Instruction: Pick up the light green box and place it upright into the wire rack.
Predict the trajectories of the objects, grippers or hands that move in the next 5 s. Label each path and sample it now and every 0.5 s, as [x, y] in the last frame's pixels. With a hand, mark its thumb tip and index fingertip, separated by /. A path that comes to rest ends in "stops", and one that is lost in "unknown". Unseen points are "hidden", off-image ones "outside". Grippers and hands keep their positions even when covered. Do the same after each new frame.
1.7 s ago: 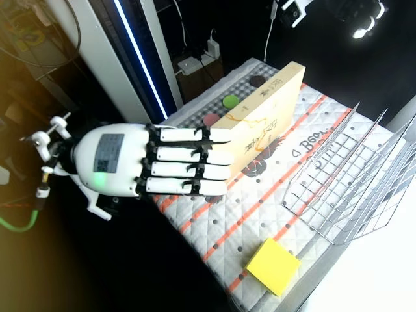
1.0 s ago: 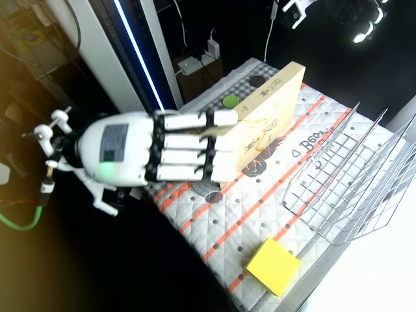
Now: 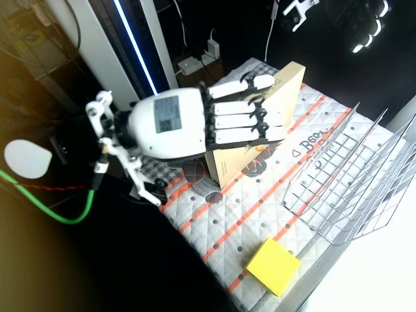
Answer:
pale flat cardboard box: [254, 123] [254, 123] [254, 123] [254, 123] [254, 123] [258, 113] [272, 90] [292, 82] [318, 86] [325, 106] [332, 126]
left robot hand: [220, 112]/[274, 80] [232, 112]/[286, 87] [235, 118]/[288, 106] [233, 124]/[280, 126] [237, 125]/[269, 131] [241, 115]/[273, 125] [247, 90]/[292, 105] [267, 79]/[315, 90] [304, 84]/[346, 98] [313, 101]/[353, 115] [322, 118]/[359, 131]
right robot hand: [337, 25]/[354, 51] [337, 27]/[354, 54] [336, 29]/[353, 57] [334, 30]/[350, 59] [333, 31]/[349, 60] [335, 30]/[352, 58] [340, 28]/[359, 55] [342, 23]/[361, 49] [344, 23]/[362, 49] [342, 25]/[360, 52] [340, 27]/[359, 54]

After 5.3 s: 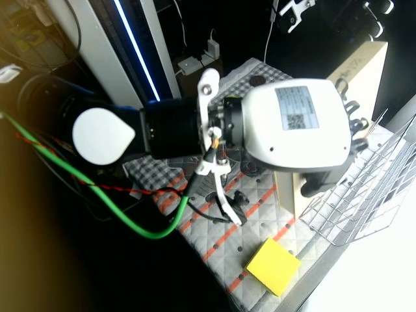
pale flat cardboard box: [330, 129] [334, 129] [337, 130] [338, 130] [337, 119] [339, 110] [347, 117] [350, 123] [344, 120] [336, 114] [337, 101]
left robot hand: [324, 118]/[359, 131] [329, 118]/[364, 130] [332, 118]/[366, 130] [334, 119]/[367, 131] [330, 110]/[368, 123] [330, 102]/[371, 116] [338, 109]/[378, 122] [340, 115]/[380, 127] [334, 111]/[374, 122] [330, 103]/[368, 116] [332, 84]/[372, 98]

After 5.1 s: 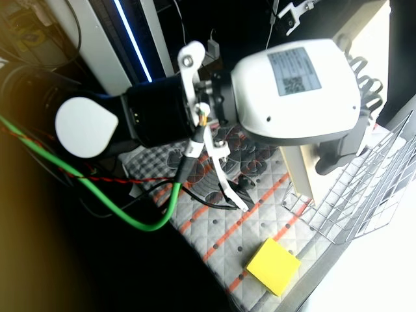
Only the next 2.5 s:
pale flat cardboard box: [337, 98] [329, 105] [328, 116] [327, 127] [328, 131] [330, 145]
left robot hand: [332, 79]/[372, 94] [321, 95]/[363, 109] [321, 106]/[360, 119] [321, 117]/[357, 128] [324, 117]/[364, 122] [334, 118]/[402, 90]

